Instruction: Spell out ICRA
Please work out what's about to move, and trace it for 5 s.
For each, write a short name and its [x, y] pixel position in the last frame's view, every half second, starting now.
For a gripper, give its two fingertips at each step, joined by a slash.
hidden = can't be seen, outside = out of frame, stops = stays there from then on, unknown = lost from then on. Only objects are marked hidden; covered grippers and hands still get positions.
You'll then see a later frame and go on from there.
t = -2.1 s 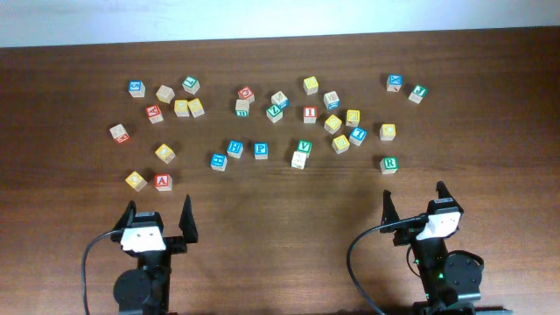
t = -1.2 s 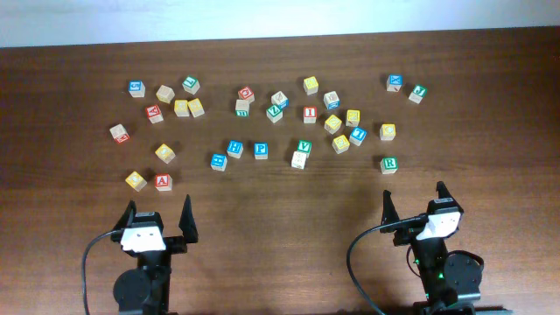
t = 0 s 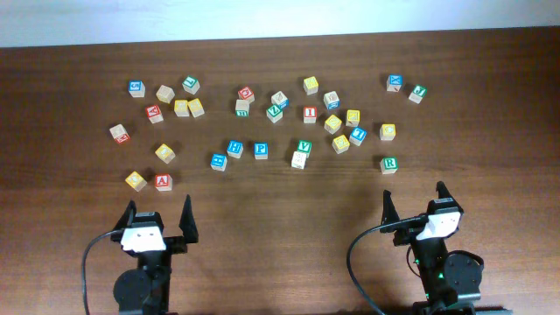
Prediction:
robot's left gripper: [136, 202]/[184, 199] [156, 197]/[203, 203] [166, 188]/[213, 204] [161, 170]/[209, 185] [159, 171]/[208, 184] [133, 171]/[181, 166] stops
robot's right gripper: [387, 192]/[431, 186] [387, 192]/[431, 186] [387, 192]/[431, 186] [387, 192]/[431, 186] [387, 192]/[431, 186] [387, 192]/[431, 186] [371, 200]/[408, 178] [399, 182]/[453, 158] [346, 164]/[369, 144] [287, 98]/[325, 99] [287, 87]/[327, 86]

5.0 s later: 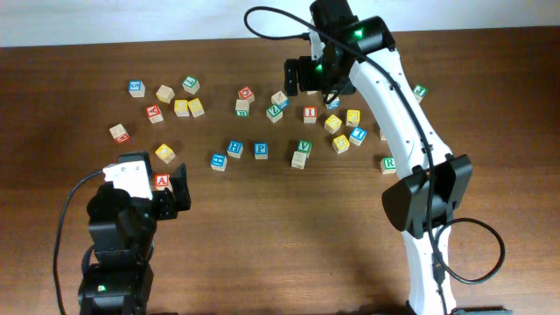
red letter I block: [310, 115] [310, 115] [310, 115] [310, 115] [300, 143] [276, 183] [272, 197] stops
robot's left gripper: [131, 173]/[179, 168] [131, 173]/[179, 168] [131, 173]/[179, 168] [131, 173]/[179, 168] [131, 173]/[179, 168] [131, 173]/[179, 168] [131, 173]/[179, 168] [131, 173]/[179, 168] [131, 173]/[179, 168] [131, 174]/[180, 168] [141, 209]/[187, 203]
robot's right gripper: [287, 87]/[327, 86] [293, 110]/[318, 107] [298, 113]/[321, 112] [304, 112]/[312, 112] [317, 122]/[323, 121] [269, 184]/[274, 183] [265, 196]/[272, 195] [263, 197]/[273, 196] [262, 198]/[278, 197] [267, 160]/[291, 158] [330, 124]/[379, 123]

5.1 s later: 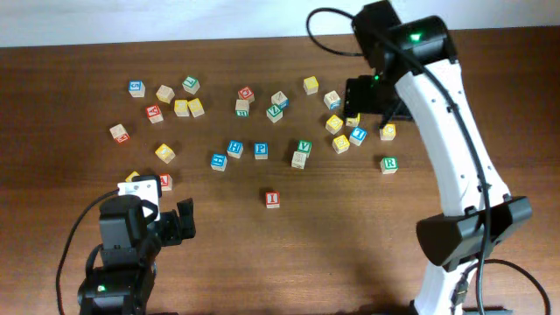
yellow letter C block: [388, 132] [388, 132] [388, 132] [388, 132] [388, 132] [387, 132] [387, 132] [383, 129] [355, 141] [296, 189] [295, 196]
robot's right gripper: [355, 114]/[404, 117] [354, 111]/[401, 113] [364, 103]/[410, 99] [370, 106]/[415, 104] [373, 121]/[406, 119] [376, 129]/[394, 129] [378, 133]/[392, 134] [383, 132]/[390, 132] [323, 155]/[331, 154] [294, 191]/[301, 190] [287, 198]/[296, 197]

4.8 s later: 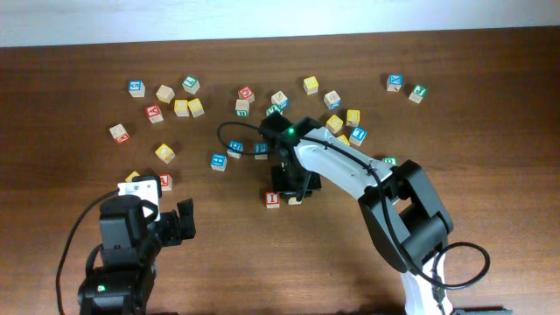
robot's right gripper: [288, 197]/[296, 197] [288, 199]/[297, 198] [283, 197]/[296, 196] [281, 182]/[297, 181] [257, 185]/[273, 180] [261, 197]/[276, 192] [265, 198]/[275, 196] [263, 198]/[277, 196] [261, 175]/[278, 173] [327, 134]/[370, 139] [323, 137]/[366, 142]

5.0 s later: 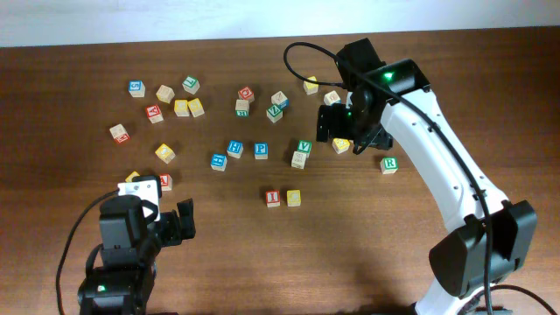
green letter R block: [388, 165] [388, 165] [388, 165] [388, 165] [387, 166] [374, 173] [314, 191] stops
robot's left gripper: [141, 210]/[188, 204] [141, 210]/[187, 204] [141, 210]/[187, 204] [141, 210]/[187, 204] [141, 210]/[187, 204] [141, 210]/[188, 204] [141, 210]/[187, 204] [141, 210]/[187, 204] [141, 210]/[188, 204] [141, 210]/[188, 204] [142, 221]/[188, 215]
robot's right gripper: [323, 137]/[366, 143] [321, 133]/[364, 139] [368, 146]/[411, 144] [375, 163]/[393, 162] [378, 166]/[391, 166] [366, 172]/[374, 173] [308, 190]/[317, 189] [306, 192]/[316, 191] [303, 185]/[320, 184] [388, 111]/[431, 125] [459, 126]/[500, 152]

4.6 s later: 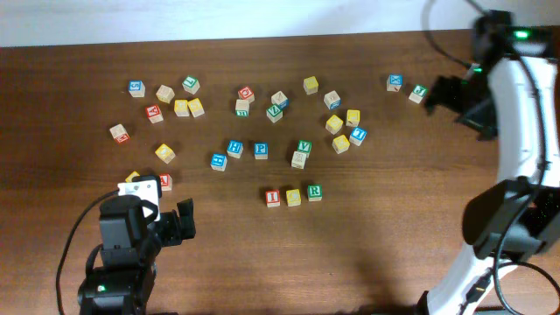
red letter A block: [163, 182] hidden hidden hidden [163, 182] [163, 182] [163, 182] [165, 176] [169, 166] hidden hidden
robot's left gripper: [141, 210]/[188, 204] [143, 240]/[189, 233] [144, 221]/[190, 215] [155, 161]/[202, 164] [134, 182]/[177, 172] [154, 188]/[181, 185] [158, 181]/[172, 180] [162, 185]/[170, 185] [206, 153]/[212, 150] [339, 168]/[347, 168] [337, 185]/[345, 185]
robot's right gripper: [429, 114]/[470, 136] [459, 126]/[500, 152] stops

